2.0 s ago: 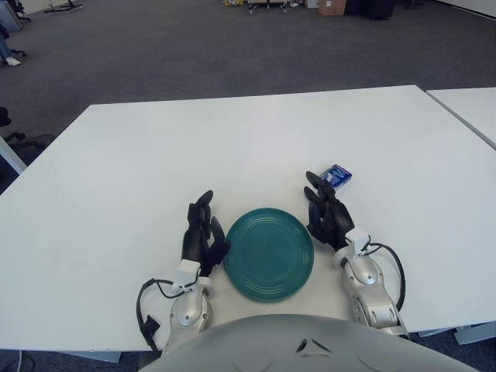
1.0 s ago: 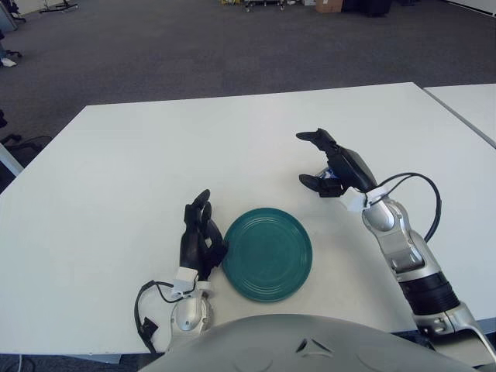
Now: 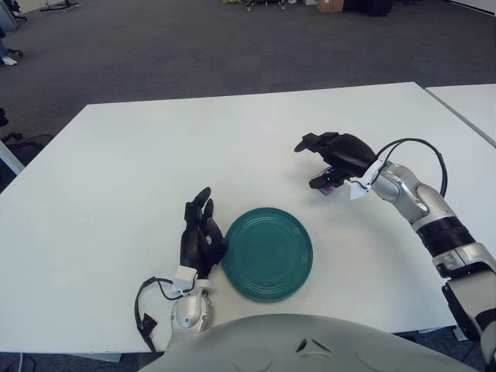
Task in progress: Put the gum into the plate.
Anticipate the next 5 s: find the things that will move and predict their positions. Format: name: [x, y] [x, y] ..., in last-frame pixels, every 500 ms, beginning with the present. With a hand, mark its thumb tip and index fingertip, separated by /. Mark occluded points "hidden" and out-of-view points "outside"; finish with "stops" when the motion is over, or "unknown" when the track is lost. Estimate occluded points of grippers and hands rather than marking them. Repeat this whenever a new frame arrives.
left robot hand: [209, 219]/[208, 189] [209, 218]/[208, 188] [209, 217]/[208, 188] [209, 217]/[208, 188] [209, 216]/[208, 188] [208, 216]/[208, 188] [210, 216]/[208, 188] [211, 215]/[209, 189] [210, 216]/[209, 190] [207, 217]/[205, 192] [200, 217]/[197, 192]
right robot hand: [311, 184]/[296, 150] [318, 190]/[301, 158] [322, 187]/[303, 156] [323, 193]/[303, 162] [325, 199]/[303, 168] [326, 205]/[303, 174] [326, 203]/[302, 174] [326, 203]/[301, 173] [320, 200]/[300, 174] [307, 201]/[298, 182] [303, 205]/[297, 188]

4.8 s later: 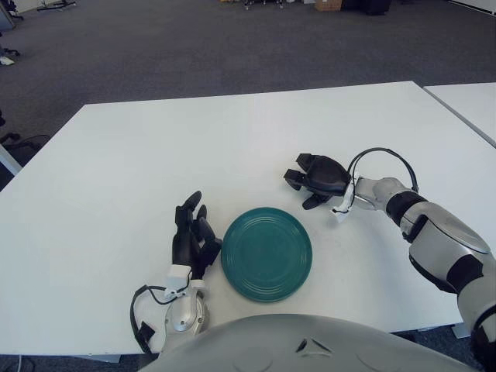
left robot hand: [201, 218]/[199, 193] [199, 216]/[195, 191] [199, 215]/[195, 190] [201, 215]/[198, 190] [205, 217]/[202, 191] [211, 219]/[206, 193] [214, 216]/[209, 190] stops
right robot hand: [304, 206]/[298, 188] [301, 205]/[296, 188] [298, 201]/[292, 184] [295, 196]/[287, 176] [293, 186]/[279, 158] [292, 176]/[272, 137] [303, 181]/[282, 144] [312, 184]/[291, 150] [316, 185]/[299, 152] [313, 192]/[297, 158] [311, 195]/[296, 162]

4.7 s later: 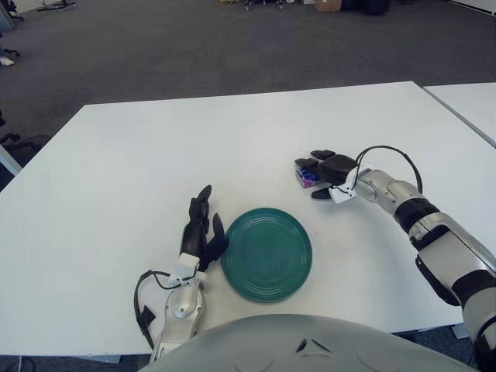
blue gum pack: [317, 175] [317, 175] [317, 176] [317, 176] [317, 176] [318, 177] [317, 175] [308, 166] [292, 170] [282, 201] [278, 224]
left robot hand: [216, 214]/[210, 187] [216, 216]/[209, 188] [215, 217]/[208, 190] [214, 218]/[207, 191] [211, 218]/[205, 191] [208, 218]/[204, 190] [207, 217]/[203, 190] [207, 217]/[203, 190] [207, 217]/[203, 190] [205, 216]/[202, 189] [203, 214]/[200, 187]
right robot hand: [312, 195]/[296, 161] [310, 195]/[296, 163] [308, 195]/[296, 166] [306, 195]/[296, 168] [304, 196]/[298, 170] [302, 196]/[298, 171] [302, 194]/[297, 170] [295, 187]/[288, 162] [283, 194]/[270, 166] [279, 229]/[258, 200] [282, 254]/[253, 225]

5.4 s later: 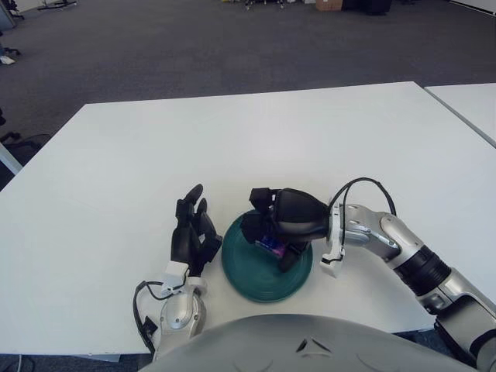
blue gum pack: [276, 236] [274, 244] [271, 248] [266, 248] [266, 251] [266, 254] stops
left robot hand: [204, 213]/[201, 186] [204, 213]/[201, 187] [205, 213]/[203, 187] [205, 214]/[202, 188] [205, 214]/[202, 189] [205, 215]/[202, 189] [204, 216]/[202, 190] [204, 217]/[202, 192] [204, 220]/[203, 195] [206, 222]/[205, 196] [208, 224]/[206, 198]
right robot hand: [282, 269]/[250, 239] [283, 279]/[248, 250] [280, 284]/[245, 254] [279, 286]/[243, 253] [281, 283]/[238, 247] [284, 280]/[233, 240] [282, 257]/[239, 219] [278, 219]/[252, 188] [281, 190]/[268, 166] [297, 181]/[285, 164] [317, 178]/[307, 161]

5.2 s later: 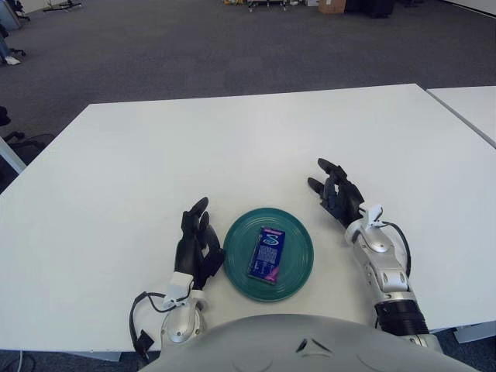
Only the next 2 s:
right robot hand: [329, 180]/[319, 160] [328, 197]/[317, 171] [324, 202]/[313, 174] [317, 206]/[312, 173] [315, 206]/[315, 170]

